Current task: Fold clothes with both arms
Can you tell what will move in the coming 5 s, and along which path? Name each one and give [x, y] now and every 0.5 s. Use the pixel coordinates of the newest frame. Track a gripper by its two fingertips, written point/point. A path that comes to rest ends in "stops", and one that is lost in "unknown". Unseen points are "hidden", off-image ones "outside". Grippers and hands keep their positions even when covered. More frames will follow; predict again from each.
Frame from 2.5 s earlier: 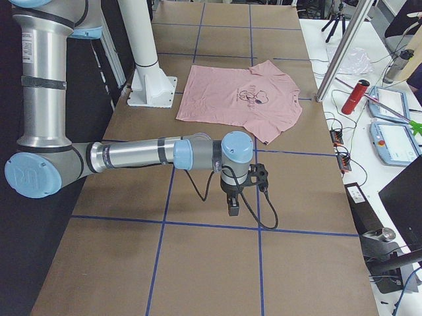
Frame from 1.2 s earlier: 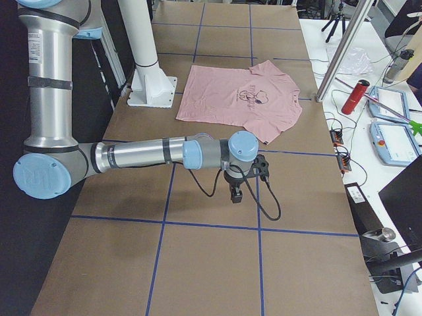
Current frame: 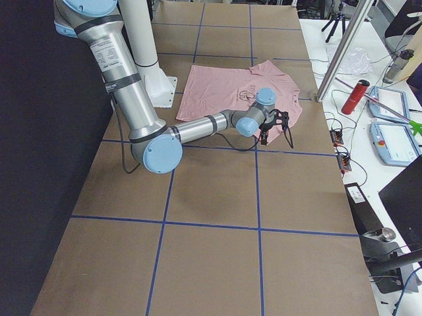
robot's left gripper: outside outside outside outside outside outside outside outside outside [251, 13]/[251, 15] [263, 35]/[265, 38]
robot's right gripper: [265, 131]/[264, 144] [268, 132]/[266, 142] [268, 137]/[267, 146] [268, 139]/[266, 148] [267, 142]/[266, 147] [267, 138]/[267, 138] [268, 118]/[268, 119] [271, 112]/[271, 112] [273, 106]/[272, 112] [262, 101]/[261, 114] [256, 107]/[254, 122]

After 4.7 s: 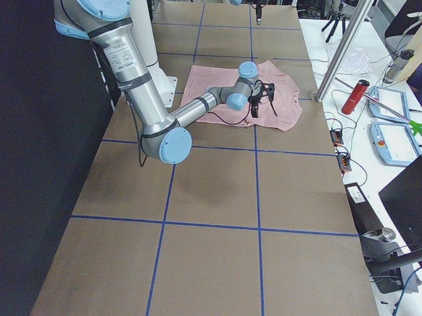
robot's left gripper: [257, 23]/[258, 26] [264, 45]/[266, 49] [266, 57]/[267, 61] [267, 59]/[268, 63] [267, 60]/[268, 64] [267, 62]/[268, 64] [269, 62]/[269, 62] [265, 72]/[265, 72] [270, 78]/[270, 78] [272, 78]/[273, 79] [262, 73]/[265, 76]
robot's right gripper: [258, 103]/[257, 117] [254, 111]/[252, 126] [252, 114]/[249, 129] [251, 115]/[248, 131] [251, 116]/[248, 132] [251, 117]/[248, 132] [251, 117]/[248, 132] [251, 119]/[249, 134] [252, 120]/[250, 136] [252, 116]/[250, 133] [249, 112]/[247, 128]

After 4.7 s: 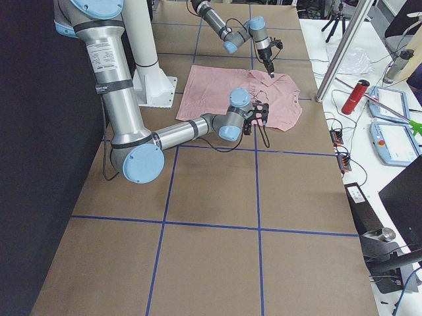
robot's left gripper: [270, 76]/[272, 79] [255, 71]/[258, 73] [249, 68]/[251, 70] [249, 68]/[251, 70] [249, 69]/[251, 70] [249, 68]/[251, 70] [249, 68]/[251, 70] [249, 68]/[251, 70] [248, 68]/[251, 70] [241, 66]/[244, 66] [212, 68]/[215, 71]
robot's right gripper: [251, 115]/[250, 131] [240, 107]/[236, 123] [210, 102]/[204, 116] [192, 105]/[185, 115] [184, 110]/[177, 118] [183, 115]/[175, 122] [181, 115]/[175, 121] [179, 116]/[174, 120] [177, 117]/[177, 117] [178, 112]/[178, 112] [178, 111]/[178, 111]

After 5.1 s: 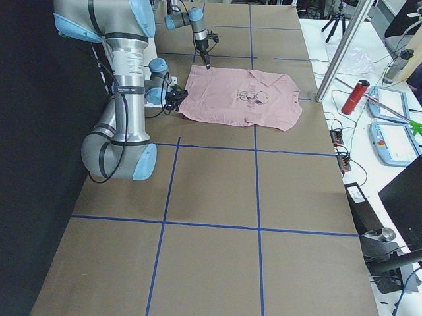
pink T-shirt: [239, 98] [239, 98] [239, 98] [239, 98] [239, 98] [239, 98] [238, 98] [236, 97] [236, 96] [247, 97] [254, 97]
robot's left gripper: [207, 66]/[209, 70] [197, 63]/[200, 68] [194, 64]/[197, 69] [193, 65]/[196, 69] [193, 66]/[195, 69] [193, 67]/[194, 68] [191, 66]/[191, 66] [182, 61]/[182, 61] [194, 57]/[194, 57] [222, 56]/[222, 57] [248, 56]/[248, 56]
robot's right gripper: [178, 111]/[178, 111] [178, 111]/[178, 111] [177, 111]/[177, 111] [177, 110]/[177, 111] [177, 110]/[177, 110] [177, 110]/[177, 110] [177, 109]/[177, 110] [173, 109]/[173, 109] [194, 102]/[194, 102] [232, 101]/[232, 101] [258, 108]/[258, 108]

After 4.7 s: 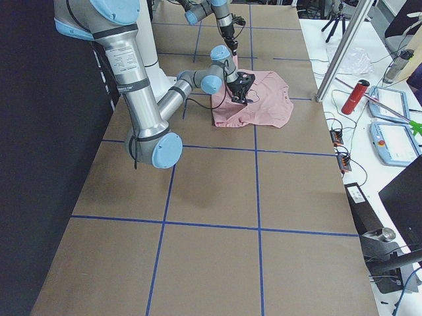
pink T-shirt: [251, 97] [256, 97] [258, 97] stops
robot's left gripper: [234, 56]/[234, 57] [255, 57]/[255, 57] [265, 58]/[265, 59] [268, 64]/[269, 64] [270, 63]/[270, 63] [271, 64]/[271, 64] [271, 66]/[271, 66] [274, 62]/[276, 64] [275, 58]/[278, 58] [272, 58]/[275, 58] [271, 57]/[274, 58]
robot's right gripper: [245, 103]/[245, 103] [267, 110]/[267, 110] [277, 114]/[276, 114] [282, 117]/[282, 117] [285, 117]/[285, 117] [283, 119]/[283, 119] [280, 120]/[280, 121] [283, 120]/[281, 124] [273, 115]/[271, 120] [249, 114]/[245, 122] [238, 119]/[233, 127]

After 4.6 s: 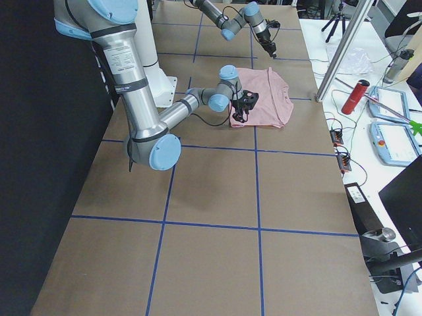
pink T-shirt: [260, 97] [260, 97] [260, 97] [257, 99] [246, 104] [229, 109] [204, 115] stops
robot's left gripper: [272, 58]/[275, 58] [271, 57]/[273, 58] [269, 54]/[272, 55] [269, 53]/[272, 54] [269, 53]/[272, 54] [264, 56]/[267, 56] [253, 59]/[256, 59] [224, 70]/[228, 71] [209, 74]/[214, 77] [206, 78]/[210, 81] [208, 80]/[212, 83]
robot's right gripper: [246, 115]/[242, 122] [237, 120]/[232, 127] [234, 121]/[230, 127] [232, 124]/[231, 125] [223, 122]/[223, 122] [183, 117]/[183, 117] [154, 114]/[154, 115] [179, 105]/[172, 113] [209, 102]/[200, 114] [213, 102]/[203, 115] [213, 103]/[204, 116]

